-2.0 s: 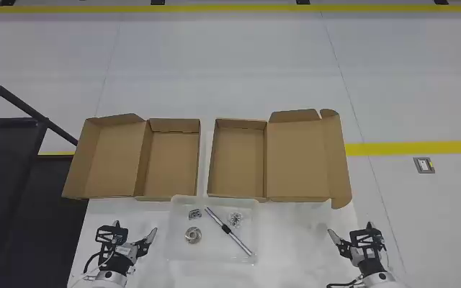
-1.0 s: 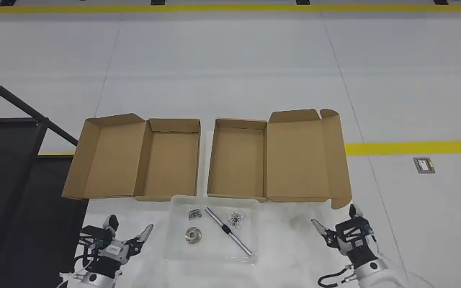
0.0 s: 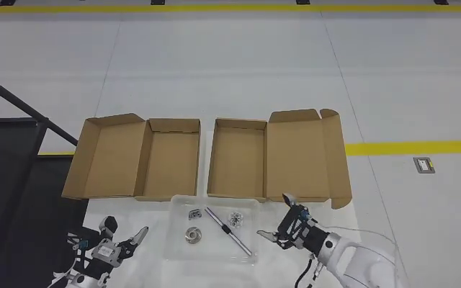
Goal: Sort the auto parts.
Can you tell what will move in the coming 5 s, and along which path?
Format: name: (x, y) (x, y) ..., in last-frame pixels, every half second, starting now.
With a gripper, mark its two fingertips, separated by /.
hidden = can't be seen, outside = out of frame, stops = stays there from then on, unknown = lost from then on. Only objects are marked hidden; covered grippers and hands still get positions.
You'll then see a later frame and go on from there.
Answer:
round silver hub with holes: (236, 220) (236, 220) (236, 220) (236, 220) (236, 220) (236, 220) (237, 207) (240, 186) (241, 168) (239, 163) (237, 160)
robot's right gripper: (257, 236)/(285, 193) (232, 252)/(244, 207) (232, 258)/(240, 211) (231, 248)/(239, 206) (232, 243)/(240, 205) (231, 231)/(238, 206) (223, 213)/(229, 195) (235, 173)/(245, 158) (231, 159)/(243, 146) (228, 153)/(238, 145) (230, 164)/(241, 156)

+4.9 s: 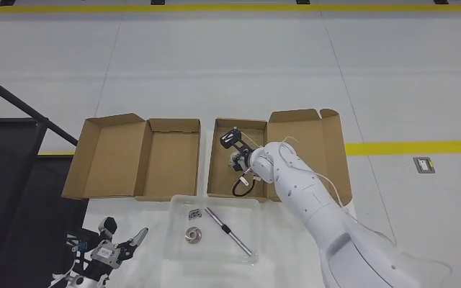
metal shaft with black band: (228, 231) (228, 231) (228, 231) (228, 231) (228, 231) (228, 231) (228, 231) (228, 229) (228, 227) (226, 223) (220, 203)
round metal impeller: (193, 235) (193, 235) (193, 235) (193, 235) (193, 235) (193, 235) (193, 235) (192, 232) (190, 228) (191, 224) (194, 201)
clear plastic tray: (212, 230) (212, 230) (212, 230) (212, 230) (212, 230) (212, 230) (212, 230) (211, 227) (210, 224) (211, 221) (214, 196)
open cardboard box: (279, 158) (279, 158) (280, 158) (280, 158) (280, 158) (280, 158) (280, 158) (280, 158) (280, 158) (281, 156) (280, 144)
robot's right gripper: (230, 164)/(241, 156) (230, 164)/(241, 156) (222, 171)/(249, 151) (207, 169)/(233, 142) (198, 243)/(215, 192) (201, 258)/(211, 206) (196, 263)/(218, 221) (199, 256)/(221, 216) (192, 255)/(214, 212) (207, 252)/(229, 214) (206, 248)/(225, 214)

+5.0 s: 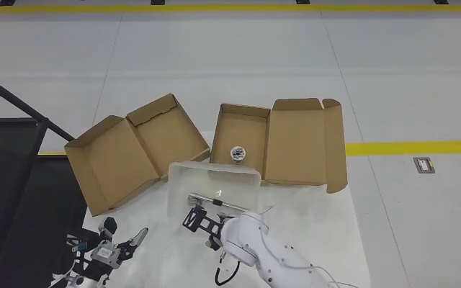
metal shaft with black band: (220, 203) (220, 204) (220, 204) (219, 207) (217, 217) (215, 223) (212, 231) stops
small metal bracket: (197, 207) (201, 211) (211, 214) (209, 215) (201, 219) (194, 232) (193, 239) stops
round metal impeller: (194, 201) (194, 202) (195, 202) (194, 203) (190, 213) (184, 227) (182, 234) stops
clear plastic tray: (214, 196) (215, 194) (215, 194) (215, 195) (212, 206) (207, 213) (204, 219) stops
robot's right gripper: (206, 248)/(225, 214) (206, 240)/(222, 210) (210, 229)/(217, 213) (210, 225)/(213, 219) (206, 230)/(206, 229) (202, 242)/(203, 241) (198, 262)/(199, 240) (206, 238)/(210, 216) (205, 241)/(209, 221) (204, 241)/(209, 223) (206, 231)/(206, 230)

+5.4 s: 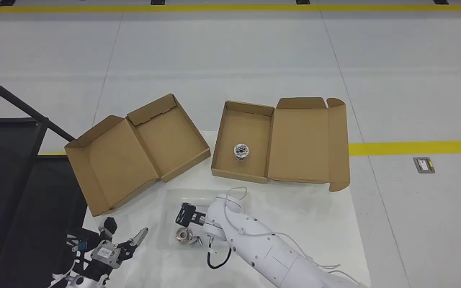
metal shaft with black band: (214, 231) (215, 231) (216, 230) (215, 213) (225, 190) (243, 160) (259, 132) (258, 138) (257, 144) (256, 148) (256, 149)
robot's right gripper: (213, 226)/(213, 225) (214, 230)/(218, 220) (217, 228)/(219, 222) (207, 211)/(207, 210) (212, 200)/(212, 199) (249, 135)/(250, 135) (258, 122)/(259, 122) (259, 129)/(260, 129) (256, 140)/(257, 140) (247, 143)/(262, 143) (241, 135)/(255, 134)

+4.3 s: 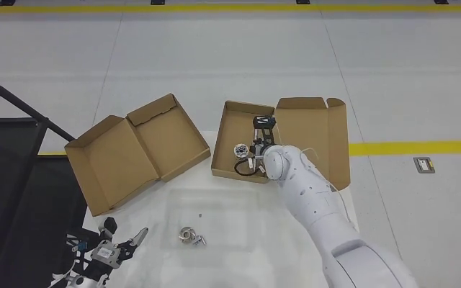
robot's left gripper: (108, 218)/(148, 230) (108, 218)/(148, 230) (108, 218)/(148, 230) (108, 218)/(148, 230) (113, 201)/(152, 222) (153, 193)/(177, 238) (153, 189)/(179, 233) (183, 190)/(196, 238) (191, 191)/(199, 237) (200, 200)/(202, 246) (204, 201)/(202, 246)
robot's right gripper: (254, 144)/(255, 144) (246, 139)/(261, 140) (232, 135)/(232, 135) (215, 143)/(237, 135) (201, 163)/(228, 136) (213, 201)/(229, 156) (212, 203)/(227, 157) (220, 244)/(224, 190) (228, 254)/(226, 201) (243, 249)/(250, 195) (259, 250)/(274, 196)

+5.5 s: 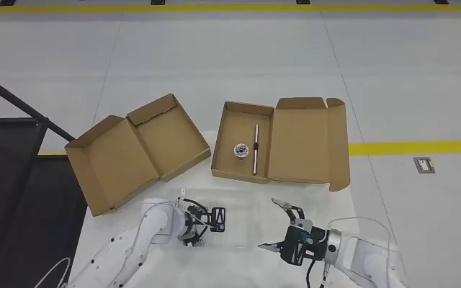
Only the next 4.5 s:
small metal bracket: (199, 240) (198, 240) (197, 239) (196, 237) (200, 231) (207, 215) (210, 195) (205, 168) (190, 140) (179, 128)
robot's left gripper: (203, 204)/(200, 248) (204, 209)/(200, 249) (205, 216)/(202, 243) (205, 227)/(205, 229) (210, 223)/(210, 224) (214, 204)/(214, 205) (214, 193)/(214, 194) (207, 153)/(207, 153) (189, 134)/(190, 134) (175, 120)/(175, 120)

